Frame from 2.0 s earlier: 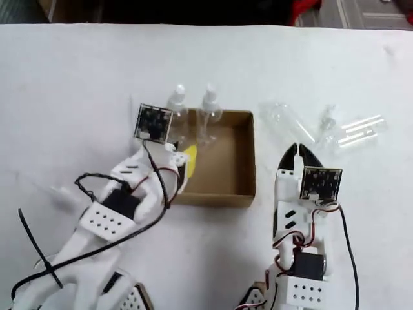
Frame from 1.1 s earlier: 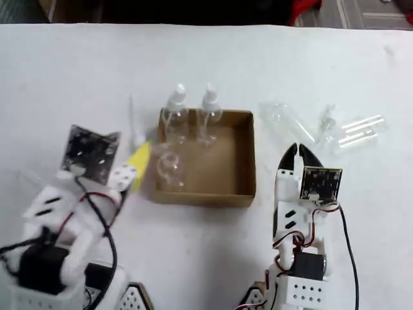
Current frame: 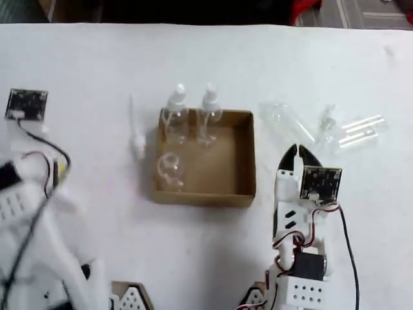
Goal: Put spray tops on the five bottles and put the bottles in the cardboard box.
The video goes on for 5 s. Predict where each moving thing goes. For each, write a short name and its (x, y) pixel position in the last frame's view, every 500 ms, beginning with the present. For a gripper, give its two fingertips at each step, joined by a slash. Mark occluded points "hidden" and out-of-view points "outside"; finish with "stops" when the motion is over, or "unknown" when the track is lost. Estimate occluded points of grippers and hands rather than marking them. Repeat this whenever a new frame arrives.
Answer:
white spray top with tube: (55, 194) (55, 194) (55, 194) (55, 194) (58, 188) (73, 161) (88, 133) (92, 118) (90, 120) (128, 106) (154, 103)
left gripper: (32, 155)/(65, 161) (44, 160)/(65, 179) (59, 173)/(67, 196) (68, 190)/(70, 210) (73, 190)/(73, 206) (80, 160)/(85, 176) (88, 130)/(96, 146) (87, 113)/(103, 125) (84, 109)/(111, 116) (121, 91)/(147, 96) (146, 87)/(171, 94)
right gripper: (296, 143)/(300, 144) (286, 145)/(292, 146) stops

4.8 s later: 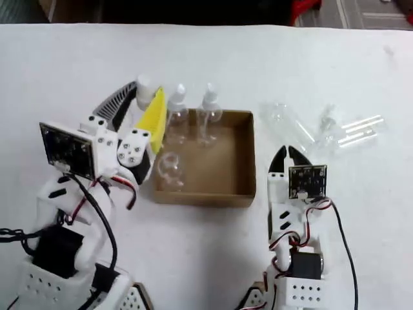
white spray top with tube: (145, 99) (167, 110) (171, 110) (168, 108) (168, 115) (169, 120) hidden hidden (172, 155) stops
left gripper: (136, 81)/(161, 87) (161, 96)/(185, 104) (166, 95)/(188, 104) (162, 92)/(185, 101) (163, 101)/(185, 109) (163, 109)/(186, 116) (155, 112)/(188, 118) (104, 131)/(135, 126) (75, 145)/(107, 136) (80, 149)/(112, 145) (84, 151)/(114, 148)
right gripper: (285, 145)/(290, 146) (285, 145)/(290, 146) (285, 145)/(290, 146) (285, 145)/(290, 146) (285, 145)/(290, 146) (285, 145)/(290, 146) (285, 145)/(290, 146) (285, 144)/(290, 144) (291, 143)/(296, 144) (285, 146)/(300, 144) (270, 147)/(297, 139)

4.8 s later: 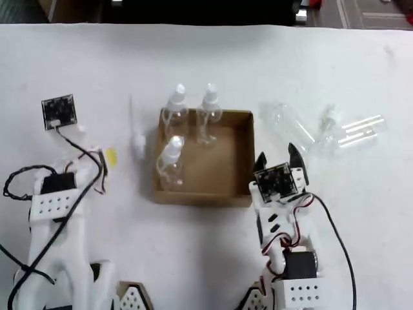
clear plastic bottle: (292, 126) (292, 126) (292, 126) (292, 126) (292, 126) hidden hidden hidden hidden hidden (319, 123)
left gripper: (83, 151)/(113, 149) (86, 151)/(115, 148) (88, 150)/(117, 147) (98, 153)/(111, 151) stops
right gripper: (263, 152)/(290, 143) (282, 140)/(307, 133) (301, 129)/(323, 123) (291, 111)/(318, 101) (276, 115)/(303, 103) (272, 124)/(295, 110) (274, 124)/(290, 113) (282, 117)/(296, 107) (299, 101)/(315, 94) (317, 84)/(336, 79) (315, 79)/(335, 76)

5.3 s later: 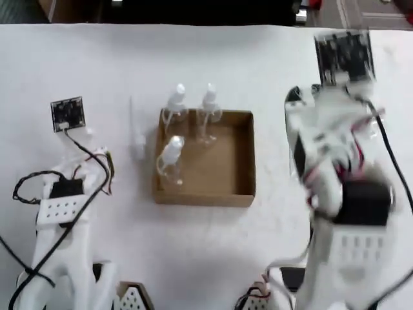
clear plastic bottle: (305, 134) (287, 132) (231, 140) (195, 153) (198, 158) (222, 139) (244, 127) (240, 130) (237, 130) stops
left gripper: (100, 154)/(110, 152) (123, 155)/(171, 174) (154, 174)/(195, 205) (167, 177)/(204, 214) (159, 168)/(196, 201) (128, 167)/(171, 187) (78, 159)/(125, 157) (63, 153)/(102, 139) (66, 154)/(103, 139) (66, 154)/(104, 139) (70, 154)/(108, 140)
right gripper: (296, 87)/(315, 85) (270, 94)/(290, 88) (210, 104)/(228, 95) (174, 121)/(189, 111) (178, 132)/(192, 122) (207, 105)/(219, 99) (237, 84)/(246, 83) (234, 90)/(241, 88) (232, 92)/(239, 90) (231, 94)/(238, 93) (231, 96)/(238, 95)

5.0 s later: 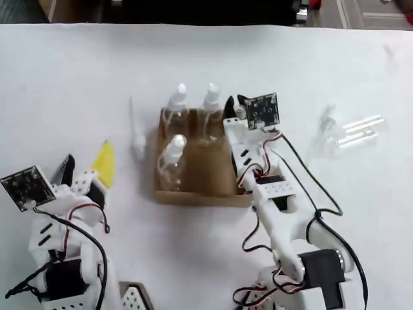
white spray top with tube: (137, 136) (137, 136) (137, 136) (137, 136) (137, 136) (137, 136) (132, 134) (123, 131) (105, 121) hidden (152, 198)
left gripper: (70, 154)/(108, 140) (71, 154)/(108, 140) (71, 153)/(108, 140) (66, 149)/(104, 140) (80, 150)/(114, 147) (106, 155)/(132, 156) (115, 152)/(136, 156) (114, 145)/(129, 149) (101, 130)/(114, 134) (94, 139)/(105, 154) (139, 186)/(144, 209)
right gripper: (231, 96)/(238, 95) (234, 90)/(251, 87) (241, 91)/(267, 86) (266, 118)/(291, 117) (276, 129)/(301, 130) (276, 129)/(301, 130) (276, 129)/(301, 130) (276, 129)/(301, 129) (276, 129)/(301, 129) (279, 130)/(306, 130) (301, 139)/(335, 136)

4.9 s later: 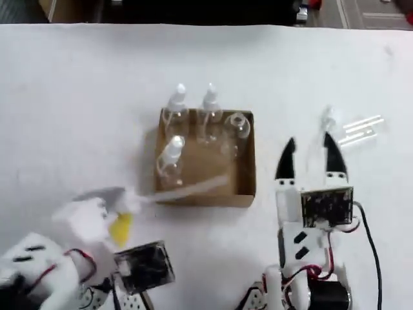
white spray top with tube: (152, 198) hidden hidden hidden (265, 147) (265, 147) (265, 147) (265, 147) (265, 147) (265, 147) (270, 149)
left gripper: (125, 189)/(130, 213) (197, 176)/(200, 194) (253, 163)/(256, 177) (242, 146)/(254, 165) (232, 129)/(251, 153) (130, 123)/(160, 134) (39, 135)/(71, 128) (52, 151)/(76, 140) (59, 150)/(83, 140) (67, 149)/(90, 140) (68, 149)/(92, 140)
right gripper: (292, 137)/(327, 132) (335, 149)/(370, 152) (369, 159)/(404, 168) (367, 159)/(401, 165) (365, 158)/(399, 163) (337, 159)/(367, 152) (296, 151)/(323, 136) (275, 141)/(300, 128) (271, 145)/(295, 135) (267, 149)/(290, 141) (275, 152)/(295, 146)

